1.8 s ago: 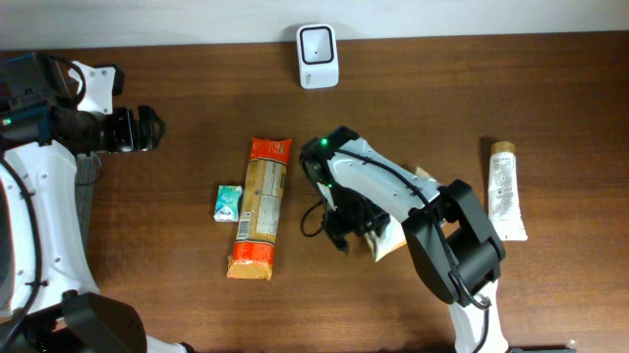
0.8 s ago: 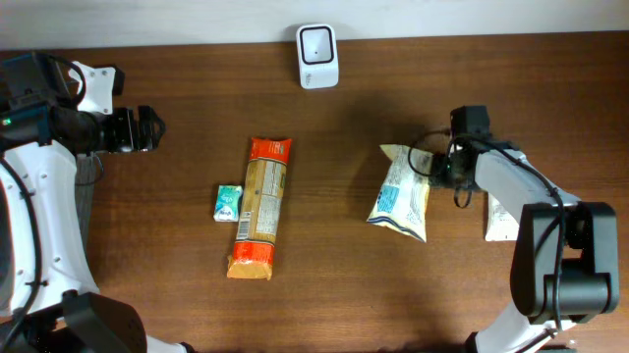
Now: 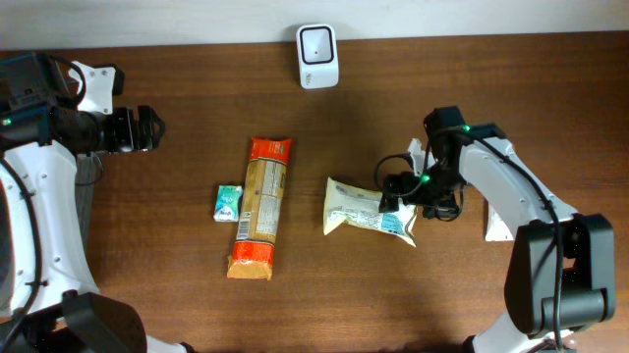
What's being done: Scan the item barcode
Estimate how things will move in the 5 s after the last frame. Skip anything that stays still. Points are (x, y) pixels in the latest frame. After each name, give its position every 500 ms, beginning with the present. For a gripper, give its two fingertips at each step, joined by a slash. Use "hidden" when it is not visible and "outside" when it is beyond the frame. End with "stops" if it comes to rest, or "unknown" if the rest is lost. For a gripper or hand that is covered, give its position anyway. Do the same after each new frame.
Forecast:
pale yellow and blue snack bag: (370, 211) (356, 212) (353, 205) (351, 204) (351, 204) (348, 208) (335, 200) (349, 176) (356, 209) (352, 216) (347, 219)
right gripper: (383, 208)/(401, 211) (379, 204)/(389, 210) (370, 197)/(387, 202) (362, 201)/(384, 205) (364, 191)/(384, 193) (365, 177)/(382, 179) (345, 189)/(352, 194) (362, 161)/(376, 167) (380, 179)/(419, 186) (359, 200)/(402, 199) (332, 221)/(375, 212)

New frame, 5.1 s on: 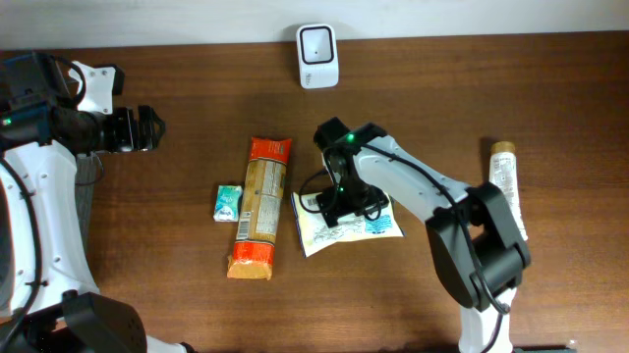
pale yellow and blue snack bag: (346, 220) (375, 205) (371, 200) (356, 145) (347, 78) (340, 15) (339, 7) (339, 12) hidden hidden (513, 134)
right gripper: (328, 224)/(371, 214) (361, 199)/(400, 193) (377, 192)/(397, 193) (377, 132)/(383, 138) (359, 70)/(367, 76) (338, 18)/(351, 22) (335, 10)/(347, 13) (335, 12)/(347, 14) outside outside (535, 131)/(542, 140)

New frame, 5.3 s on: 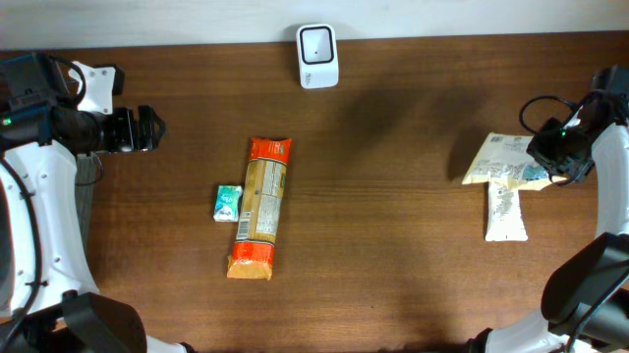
pale yellow and blue snack bag: (513, 162) (460, 173) (453, 174) (450, 176) (448, 167) (469, 172) (482, 173) (492, 173) (502, 174) stops
orange spaghetti packet: (260, 208) (260, 208) (260, 208) (260, 208) (260, 208) (260, 208) (260, 208) (260, 208) (260, 208) (266, 215) (351, 197)
white tube with gold cap: (505, 192) (505, 192) (505, 192) hidden (502, 191) hidden hidden hidden (537, 198) stops
right gripper: (528, 147)/(536, 158) (534, 144)/(556, 166) (406, 141)/(434, 147) (422, 177)/(449, 184) (420, 114)/(455, 124) (440, 160)/(464, 166) (393, 177)/(415, 182) (328, 186)/(352, 191) (263, 196)/(289, 200) (271, 207)/(291, 206) (337, 187)/(358, 185)

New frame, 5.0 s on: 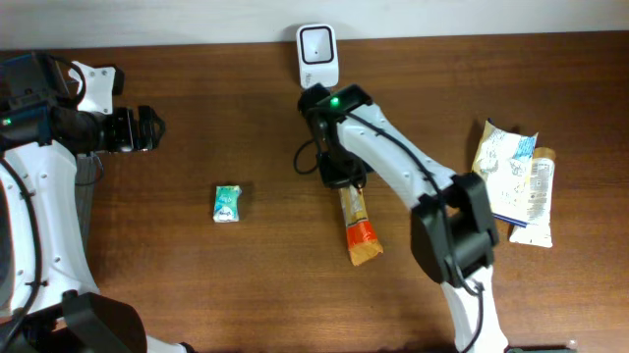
orange spaghetti packet: (351, 197) (362, 197) (358, 195) (350, 191) (369, 205) (359, 208) (367, 205) (366, 204) (358, 191) (329, 151) (336, 176)
right gripper: (337, 187)/(358, 185) (333, 173)/(379, 167) (354, 176)/(387, 176) (353, 194)/(368, 194) (351, 206)/(375, 203) (334, 206)/(361, 200) (343, 198)/(365, 190) (342, 204)/(362, 195) (338, 195)/(355, 189) (325, 146)/(335, 149) (332, 172)/(342, 174)

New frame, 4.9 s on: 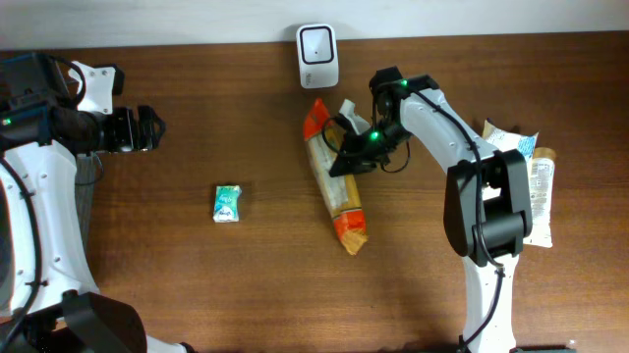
orange spaghetti packet: (335, 176) (340, 176) (346, 176) (344, 166) (337, 148) (329, 115) (319, 58) (304, 38) (297, 41) (390, 160) (470, 164)
white tube with gold cap: (537, 198) (537, 198) (537, 198) (537, 198) (537, 198) (537, 198) (537, 198) (537, 198) (537, 198) (537, 198) (550, 202)
right gripper: (330, 173)/(340, 175) (340, 168)/(349, 171) (349, 163)/(357, 167) (343, 154)/(352, 158) (327, 142)/(336, 146) (316, 115)/(327, 120) (313, 65)/(326, 72) (309, 39)/(318, 48) (307, 35)/(313, 45) (380, 156)/(402, 153) (455, 149)/(490, 147)

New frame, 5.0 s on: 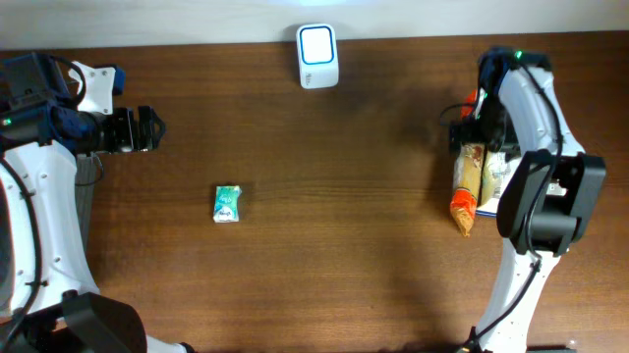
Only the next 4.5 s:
orange spaghetti packet: (470, 164) (453, 164) stops
small teal tissue pack: (228, 203) (228, 203) (228, 203) (340, 182) (346, 179) (326, 150) (346, 101) hidden hidden hidden
right gripper: (455, 149)/(490, 147) (236, 159)/(252, 169) (226, 206)/(246, 207) (332, 179)/(350, 176) (337, 189)/(356, 185) (325, 157)/(334, 160) (344, 108)/(353, 115) (330, 67)/(341, 71) (306, 27)/(319, 28) (313, 39)/(325, 39)

